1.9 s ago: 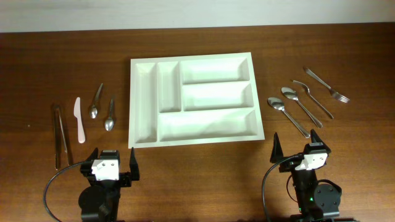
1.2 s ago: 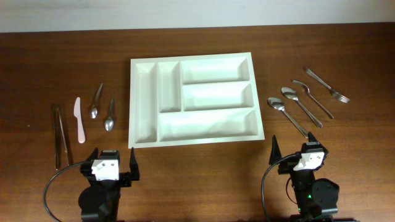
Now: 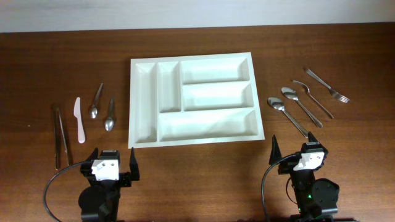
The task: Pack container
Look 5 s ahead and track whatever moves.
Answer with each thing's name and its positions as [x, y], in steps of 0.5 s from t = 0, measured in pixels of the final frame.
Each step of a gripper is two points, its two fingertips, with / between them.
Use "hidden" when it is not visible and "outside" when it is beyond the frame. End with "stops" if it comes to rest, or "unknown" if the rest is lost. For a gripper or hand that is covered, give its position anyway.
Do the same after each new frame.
robot's left gripper: [98, 149]/[132, 149] [98, 149]/[132, 149] [98, 149]/[132, 149] [98, 149]/[132, 149] [110, 146]/[142, 151] [106, 149]/[138, 151] [81, 157]/[115, 148] stops
robot's right gripper: [275, 136]/[308, 133] [275, 136]/[308, 133] [278, 133]/[313, 128] [299, 115]/[342, 108] [297, 97]/[337, 84] [302, 86]/[337, 73] [288, 102]/[315, 89] [288, 112]/[311, 99] [282, 115]/[302, 102] [282, 117]/[301, 104] [276, 122]/[294, 109]

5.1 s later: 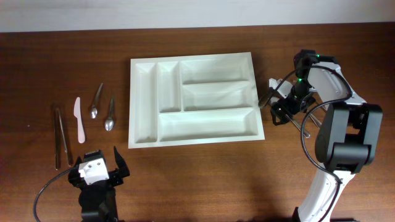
large metal spoon: [288, 117] [288, 117] [288, 117] [288, 117] [288, 117] [288, 117] [287, 118] [285, 120] [285, 116] [277, 106] [256, 95]
robot's right gripper: [276, 124]/[293, 111] [275, 121]/[293, 108] [274, 126]/[292, 113] [277, 124]/[295, 110] [278, 125]/[296, 110] [276, 124]/[288, 114] [278, 122]/[286, 116] [280, 120]/[283, 118] [282, 117]/[282, 117] [288, 87]/[288, 87] [268, 66]/[268, 66]

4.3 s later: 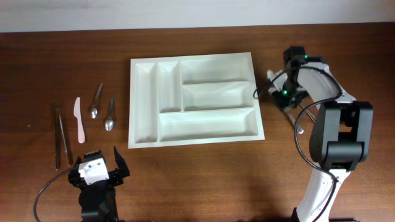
large metal spoon: [286, 111] [265, 100] [243, 88] [222, 77] [213, 58] [210, 64] [213, 64] [215, 68] [215, 72] stops
robot's right gripper: [284, 105]/[284, 105] [286, 67]/[286, 67] [238, 76]/[238, 76] [219, 73]/[219, 73] [211, 48]/[212, 48] [213, 62]/[213, 62] [215, 61]/[216, 61] [222, 62]/[222, 63] [220, 57]/[222, 67] [223, 30]/[243, 48] [274, 54]/[308, 46]

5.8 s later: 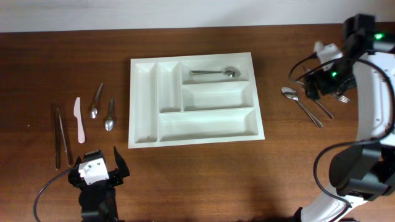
large metal spoon: [301, 106] [301, 106] [301, 106] [301, 106] [301, 106] [301, 106] [298, 108] [296, 110] [290, 100] [277, 67] [263, 34]
robot's right gripper: [306, 96]/[336, 86] [294, 111]/[318, 100] [288, 113]/[310, 101] [285, 118]/[306, 106] [285, 116]/[306, 104] [285, 116]/[305, 104] [284, 117]/[305, 105] [289, 113]/[300, 107] [294, 110]/[295, 110] [294, 94]/[294, 94] [263, 27]/[263, 27]

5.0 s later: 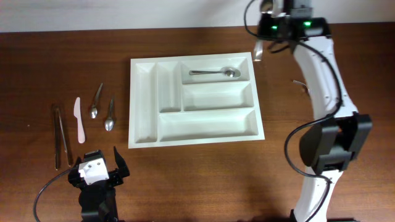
large metal spoon: [262, 31] [240, 52] [223, 83] [214, 80] stops
robot's right gripper: [259, 27]/[259, 27] [240, 40]/[240, 40] [231, 50]/[231, 50] [232, 47]/[238, 63] [274, 64]/[303, 68] [306, 89]/[334, 83] [302, 93]/[328, 87] [299, 100]/[323, 94] [299, 105]/[321, 98] [301, 111]/[323, 102] [302, 109]/[324, 100]

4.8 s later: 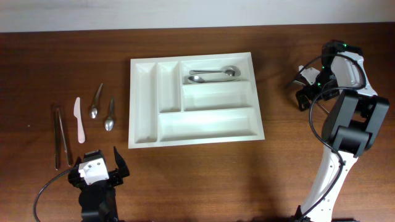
metal fork: [313, 98] [313, 98] [311, 100] [308, 92] [298, 79] [263, 70] [244, 76] [231, 85] [225, 93] [220, 95] [215, 96]
robot's right gripper: [302, 110]/[324, 100] [304, 109]/[321, 101] [310, 106]/[315, 104] [312, 103]/[312, 103] [292, 74]/[292, 74] [257, 72]/[257, 72] [230, 79]/[230, 79] [225, 85]/[225, 85] [223, 86]/[223, 87] [240, 69]/[251, 91] [291, 72]/[320, 72]

